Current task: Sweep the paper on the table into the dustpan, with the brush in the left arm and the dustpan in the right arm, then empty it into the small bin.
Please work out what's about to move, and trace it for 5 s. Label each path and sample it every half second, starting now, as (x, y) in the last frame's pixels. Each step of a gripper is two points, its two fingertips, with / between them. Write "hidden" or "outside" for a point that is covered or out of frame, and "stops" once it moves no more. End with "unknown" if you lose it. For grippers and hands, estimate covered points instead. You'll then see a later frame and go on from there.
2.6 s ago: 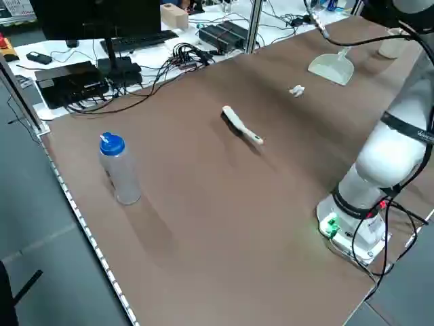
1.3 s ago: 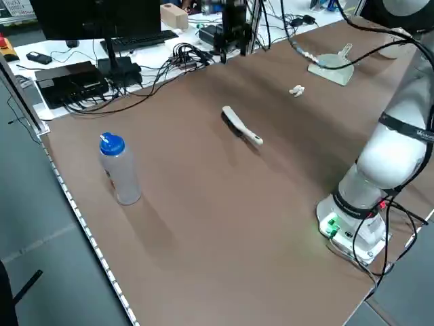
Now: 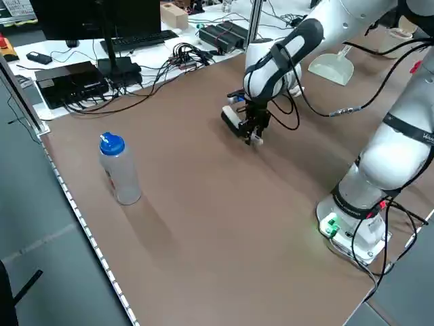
white hand brush with black bristles: (241, 126) (248, 116) (256, 107) (263, 97) (269, 94) (274, 90) (280, 87) (285, 83) (290, 78) (302, 86) (308, 91)
pale green dustpan: (332, 67) (332, 67) (332, 67) (332, 67) (333, 67) (333, 67) (333, 67) (330, 65) (328, 64) (324, 66) (322, 68)
left gripper: (248, 144)/(257, 139) (258, 132)/(266, 127) (269, 121)/(274, 116) (279, 109)/(283, 105) (286, 104)/(289, 100) (293, 99)/(295, 95) (300, 94)/(302, 90) (305, 89)/(307, 85) (311, 84)/(312, 79) (322, 92)/(323, 86) (328, 97)/(329, 92)
right gripper: (351, 29)/(366, 36) (348, 33)/(362, 40) (344, 38)/(359, 44) (340, 42)/(355, 48) (340, 45)/(353, 50) (340, 48)/(350, 52) (340, 51)/(347, 54) (340, 50)/(346, 53) (340, 50)/(344, 52) (337, 51)/(341, 53) (335, 53)/(339, 55)

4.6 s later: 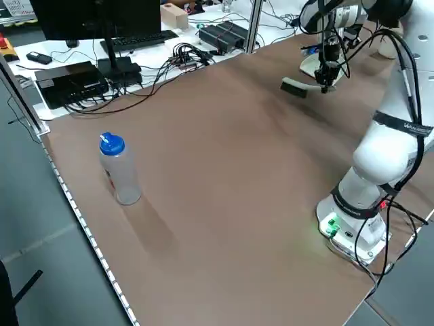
white hand brush with black bristles: (304, 88) (309, 92) (313, 94) (317, 92) (321, 90) (323, 90) (326, 89) (327, 87) (328, 85) (329, 83) (331, 82)
pale green dustpan: (323, 67) (322, 68) (321, 70) (320, 70) (320, 71) stops
left gripper: (324, 93)/(325, 88) (329, 99)/(330, 93) (334, 101)/(335, 95) (339, 98)/(339, 93) (343, 96)/(344, 90) (346, 96)/(347, 90) (349, 95)/(349, 90) (349, 94)/(350, 88) (350, 92)/(351, 87) (351, 91)/(352, 85) (353, 89)/(354, 84)

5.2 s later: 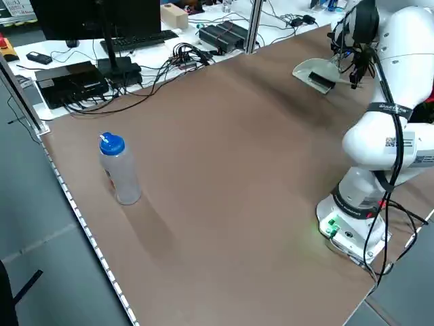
white hand brush with black bristles: (332, 81) (327, 77) (322, 72) (306, 71) (274, 75) (245, 86) (222, 95) (221, 103) (223, 108) (225, 113) (225, 113)
pale green dustpan: (317, 73) (317, 73) (317, 73) (317, 72) (317, 68) (318, 62) (320, 53) (324, 30) hidden hidden hidden
crumpled white paper: hidden hidden hidden hidden (313, 71) (313, 65) (315, 55) (321, 33) hidden hidden hidden
left gripper: (353, 89)/(355, 84) (349, 85)/(350, 79) (345, 80)/(346, 75) (328, 79)/(330, 73) (294, 84)/(297, 78) (263, 96)/(266, 90) (237, 107)/(241, 101) (235, 115)/(239, 109) (238, 121)/(242, 116) (239, 125)/(245, 120) (234, 122)/(248, 114)
right gripper: (332, 57)/(336, 59) (332, 57)/(336, 59) (332, 57)/(336, 59) (333, 56)/(337, 58) (333, 52)/(337, 54) (334, 48)/(339, 50) (336, 40)/(341, 42) (342, 19)/(347, 21) outside outside outside

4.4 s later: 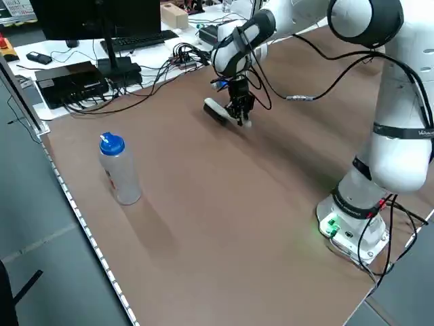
left gripper: (240, 126)/(245, 121) (235, 122)/(247, 115) (229, 102)/(246, 94) (224, 70)/(243, 64) (227, 50)/(247, 44) (236, 36)/(256, 30) (240, 28)/(261, 23) (242, 24)/(262, 18) (243, 19)/(263, 14) (239, 15)/(260, 10) (240, 12)/(260, 6)

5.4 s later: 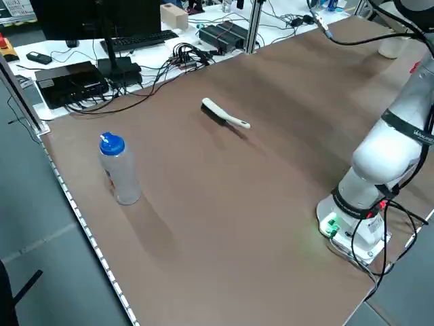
pale green dustpan: hidden hidden hidden hidden hidden hidden hidden hidden (351, 6) (343, 19) (332, 39)
right gripper: outside outside outside outside outside outside outside outside (377, 14)/(381, 16) (370, 21)/(374, 24) (357, 34)/(361, 37)

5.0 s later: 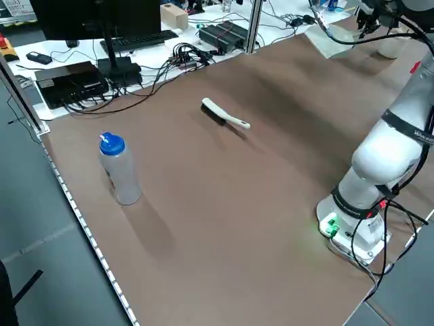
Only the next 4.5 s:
pale green dustpan: (332, 39) (331, 54) (331, 68) (330, 77) stops
right gripper: (357, 34)/(361, 37) (352, 43)/(356, 46) (346, 53)/(350, 55) (342, 59)/(347, 61) (340, 60)/(347, 62) (339, 61)/(346, 64) (337, 54)/(348, 59) (335, 44)/(351, 51) outside outside

